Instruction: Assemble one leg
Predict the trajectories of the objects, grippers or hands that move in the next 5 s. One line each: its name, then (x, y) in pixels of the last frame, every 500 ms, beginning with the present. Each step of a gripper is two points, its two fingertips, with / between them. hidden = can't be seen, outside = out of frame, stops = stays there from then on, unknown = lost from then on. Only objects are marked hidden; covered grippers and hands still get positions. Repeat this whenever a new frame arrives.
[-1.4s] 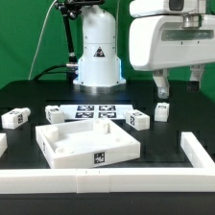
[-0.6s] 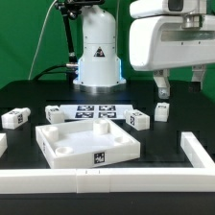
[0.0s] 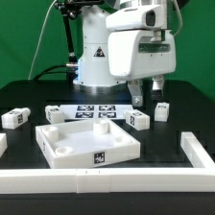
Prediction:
white square tabletop: (87, 143) (87, 143) (87, 143) (87, 143) (87, 143) (87, 143) (87, 143) (87, 143) (88, 145) (89, 146) (94, 147)
gripper: (141, 104)/(156, 99) (141, 105)/(154, 100) (129, 111)/(129, 104) (122, 113)/(117, 106) (104, 118)/(94, 109) (99, 120)/(90, 112) (91, 127)/(81, 117) (86, 137)/(77, 125) (84, 134)/(80, 128) (82, 131)/(81, 130) (82, 131)/(81, 130)

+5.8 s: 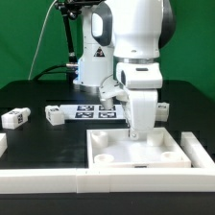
white square tabletop: (136, 152) (149, 154) stops
gripper: (134, 137)/(133, 136) (146, 138)/(146, 137) (147, 142)/(144, 133) (148, 144)/(143, 132) (150, 127)/(149, 116) (151, 119)/(154, 109) (147, 116)/(162, 110) (147, 114)/(174, 111) (149, 112)/(178, 112) (148, 108)/(176, 109) (146, 110)/(173, 111)

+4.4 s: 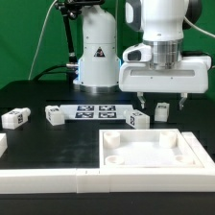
white table leg: (162, 112) (162, 112) (162, 112) (162, 112) (162, 112) (160, 112) (156, 111) (153, 104) (155, 99) (156, 105) (156, 106)
white table leg: (137, 119) (137, 119) (137, 119) (137, 119) (137, 119) (137, 119) (137, 119) (137, 119) (137, 119) (132, 120) (129, 120)
gripper: (149, 108)/(176, 109) (145, 108)/(172, 109) (146, 109)/(173, 110) (146, 109)/(172, 111) (146, 110)/(172, 112) (147, 112)/(167, 114) (151, 112)/(163, 114) (147, 106)/(160, 107) (148, 94)/(160, 95) (147, 108)/(160, 108) (151, 99)/(165, 98)

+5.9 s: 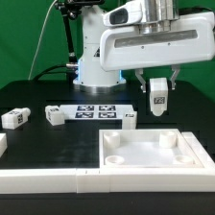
white table leg: (159, 96) (164, 101) (170, 106) (173, 113) (174, 122) (180, 132) (182, 133) (185, 133) (185, 135) (183, 137) (181, 139)
gripper: (151, 92)/(167, 90) (152, 92)/(168, 91) (162, 98)/(180, 96) (165, 101)/(183, 99) (166, 109)/(184, 107) (171, 122)/(188, 120) (173, 123)/(191, 121) (174, 122)/(191, 120) (177, 126)/(194, 124) (172, 131)/(189, 129) (162, 133)/(199, 128)

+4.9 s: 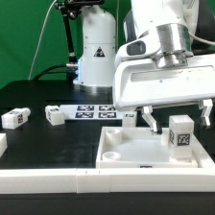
gripper: (162, 133)/(199, 128) (158, 127)/(197, 123) (159, 125)/(198, 120) (164, 125)/(202, 118) (162, 127)/(200, 120) (159, 134)/(197, 128) (170, 132)/(187, 130) (171, 132)/(188, 130) (177, 130)/(194, 132) (174, 129)/(199, 134) (169, 129)/(210, 130)

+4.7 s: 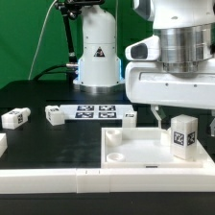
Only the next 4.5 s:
gripper: (169, 128)/(206, 133) (169, 131)/(209, 129) (168, 134)/(203, 127) (176, 133)/(192, 129) (175, 132)/(193, 131) (176, 130)/(193, 133) (183, 129)/(195, 134) (170, 128)/(206, 134) (169, 130)/(210, 129) (172, 132)/(203, 129)

